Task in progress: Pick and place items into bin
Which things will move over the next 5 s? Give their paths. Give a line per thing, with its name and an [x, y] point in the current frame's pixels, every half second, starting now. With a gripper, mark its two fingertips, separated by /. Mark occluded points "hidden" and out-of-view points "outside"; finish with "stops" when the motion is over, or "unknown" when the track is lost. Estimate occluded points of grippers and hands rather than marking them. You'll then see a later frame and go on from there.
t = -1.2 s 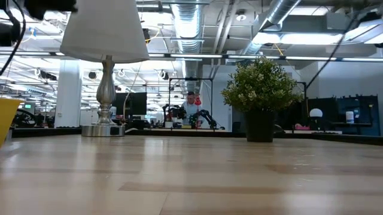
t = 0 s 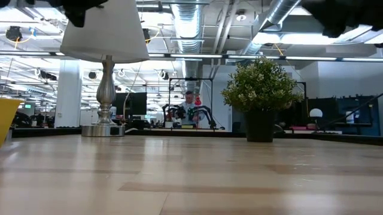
robot's left gripper: outside [110, 16]/[107, 9] [99, 15]/[96, 9] [92, 4]/outside [92, 21]/[83, 14] [98, 58]/[94, 55] [97, 63]/[92, 60] stops
robot's right gripper: outside/[303, 3] [297, 47]/[294, 56] [305, 51]/[302, 61] [309, 42]/[303, 52] [309, 44]/[303, 53] [309, 49]/[303, 57] stops

